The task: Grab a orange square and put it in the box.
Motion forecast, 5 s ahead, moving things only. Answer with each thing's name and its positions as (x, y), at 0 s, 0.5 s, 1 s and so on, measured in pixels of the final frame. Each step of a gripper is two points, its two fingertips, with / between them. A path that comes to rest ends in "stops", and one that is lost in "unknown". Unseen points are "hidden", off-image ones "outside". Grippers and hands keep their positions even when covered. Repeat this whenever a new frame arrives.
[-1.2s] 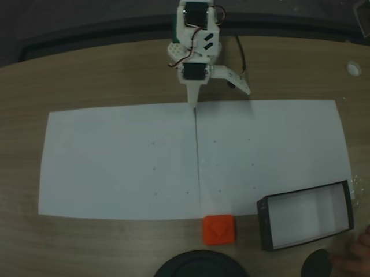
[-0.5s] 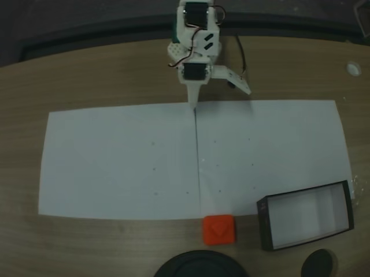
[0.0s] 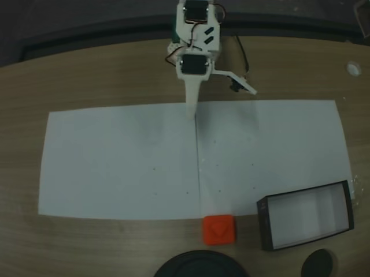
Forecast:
orange cube: (219, 230) (219, 230) (219, 230) (219, 230) (219, 230) (218, 229) (218, 228) (218, 225) (264, 222) (315, 216) (336, 199)
gripper: (190, 118)/(190, 120) (202, 92)/(206, 114) (221, 177)/(217, 152) (230, 229)/(225, 193) (235, 236)/(229, 201) (223, 239)/(220, 205) (223, 237)/(220, 204) (224, 243)/(222, 228) (237, 257)/(232, 243) (356, 209)/(339, 206) (362, 201)/(349, 196)

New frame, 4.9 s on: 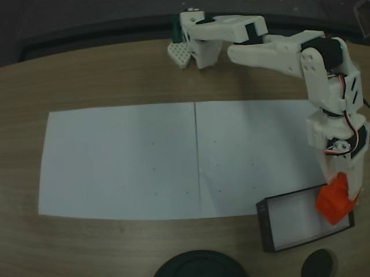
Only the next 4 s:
orange cube: (338, 199) (323, 200) (305, 211) stops
gripper: outside/(357, 193) (348, 206)/(337, 200) (345, 208)/(320, 194) (330, 162)/(329, 162) outside outside outside (197, 95)/(197, 95) (195, 122)/(195, 122)

